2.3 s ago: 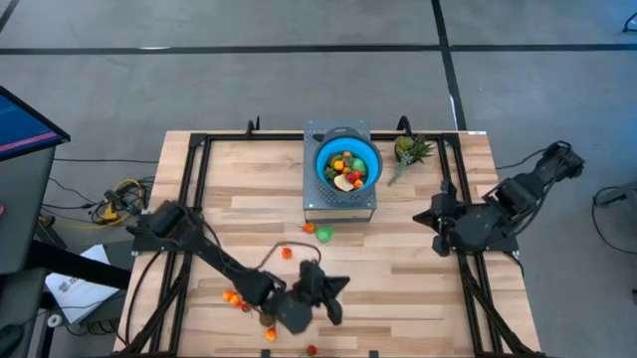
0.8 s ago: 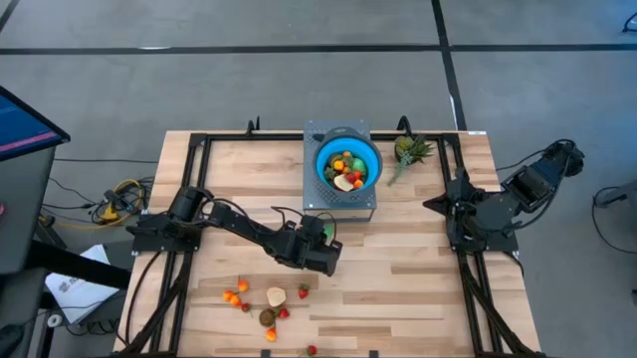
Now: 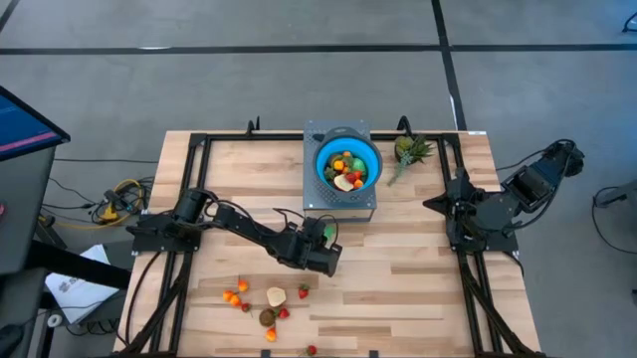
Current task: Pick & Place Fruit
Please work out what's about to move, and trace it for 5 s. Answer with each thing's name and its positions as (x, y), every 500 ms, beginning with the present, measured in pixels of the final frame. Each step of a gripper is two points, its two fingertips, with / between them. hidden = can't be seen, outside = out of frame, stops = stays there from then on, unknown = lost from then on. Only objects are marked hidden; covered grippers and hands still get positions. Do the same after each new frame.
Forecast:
green pear: (325, 233) (325, 234) (322, 267) (322, 269) (322, 270) (322, 270) (322, 270) (322, 270) hidden hidden hidden
robot's left gripper: (323, 232)/(323, 232) (323, 235)/(323, 235) (321, 267)/(321, 267) (325, 258)/(325, 258) (321, 253)/(321, 253) (320, 271)/(320, 271) (316, 268)/(316, 282) (321, 260)/(320, 283) (326, 265)/(328, 287) (326, 260)/(330, 280) (320, 259)/(324, 279)

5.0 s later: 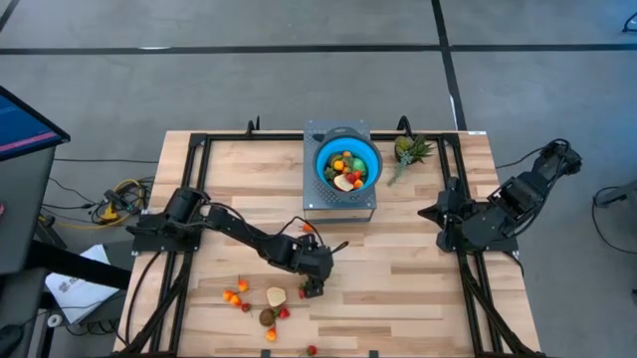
green pear: hidden hidden (323, 267) (323, 267) (324, 267) (325, 267) (325, 266) (329, 263) (332, 228) (337, 176) (338, 171)
robot's left gripper: (320, 259)/(324, 279) (318, 261)/(321, 277) (318, 263)/(321, 277) (319, 263)/(322, 276) (320, 261)/(323, 274) (321, 260)/(325, 273) (322, 260)/(326, 273) (327, 256)/(332, 269) (332, 226)/(338, 239) (334, 168)/(342, 178) (336, 154)/(347, 165)

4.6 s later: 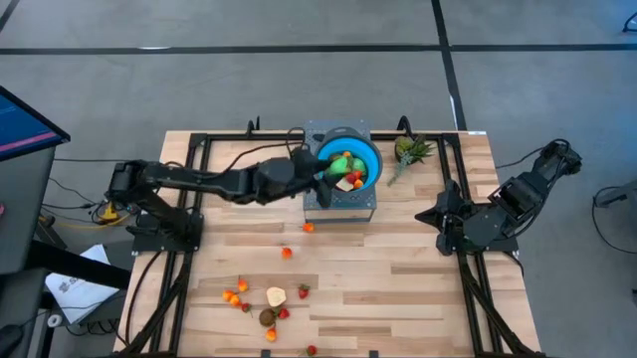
green pear: (338, 165) (338, 172) (338, 180) stops
robot's left gripper: (336, 162)/(344, 172) (335, 152)/(346, 163) (337, 164)/(345, 179) (330, 217)/(333, 229) (318, 234)/(320, 241) (289, 252)/(290, 254) (285, 248)/(288, 250) (274, 244)/(284, 251) (268, 244)/(284, 252) (276, 247)/(289, 255) (284, 245)/(291, 258)

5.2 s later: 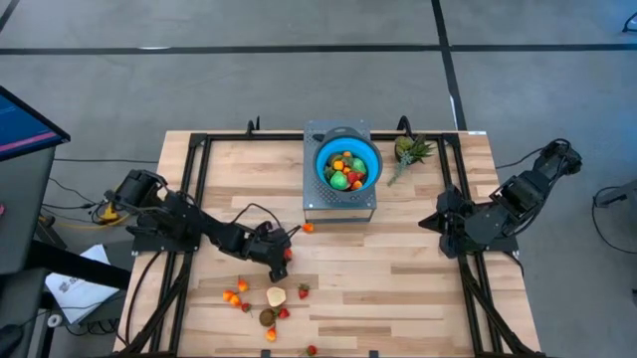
small red-orange fruit: (287, 254) (288, 253) (292, 254) (299, 239) (304, 195) (305, 163) (318, 157) (328, 155) (328, 171) stops
robot's left gripper: (286, 245)/(290, 259) (287, 247)/(291, 257) (288, 250)/(291, 258) (305, 247)/(308, 256) (307, 188)/(311, 195) (310, 159)/(315, 166) (331, 149)/(335, 157) (328, 145)/(335, 155) (329, 146)/(336, 158) (337, 170)/(341, 178) (341, 213)/(342, 219)
robot's right gripper: (419, 224)/(419, 224) (420, 224)/(420, 224) (420, 224)/(420, 224) (419, 224)/(419, 224) (419, 224)/(419, 224) (415, 212)/(415, 212) (413, 203)/(413, 203) stops

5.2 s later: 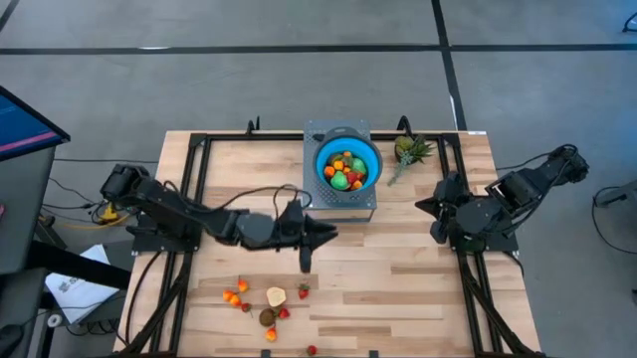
robot's left gripper: (337, 228)/(338, 233) (321, 255)/(321, 255) (324, 305)/(324, 305) (327, 298)/(327, 298) (320, 266)/(320, 266) (308, 265)/(308, 265) (300, 257)/(300, 257) (301, 250)/(301, 251) (296, 237)/(310, 246) stops

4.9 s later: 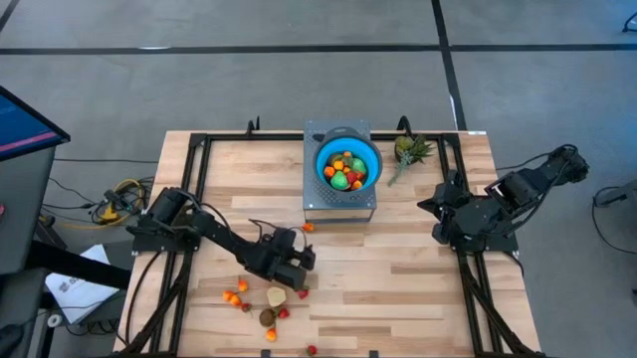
small orange fruit: (309, 228) (309, 228) (309, 228) (309, 228) (309, 228) (308, 228) (307, 228) (306, 233) (307, 241) (308, 237) (310, 233)
robot's left gripper: (292, 236)/(312, 244) (293, 230)/(311, 241) (295, 224)/(312, 236) (296, 221)/(313, 232) (298, 219)/(313, 228) (301, 222)/(312, 229) (305, 228)/(311, 232) (305, 233)/(311, 237) (308, 244)/(314, 248) (314, 247)/(319, 252) (315, 241)/(319, 245)

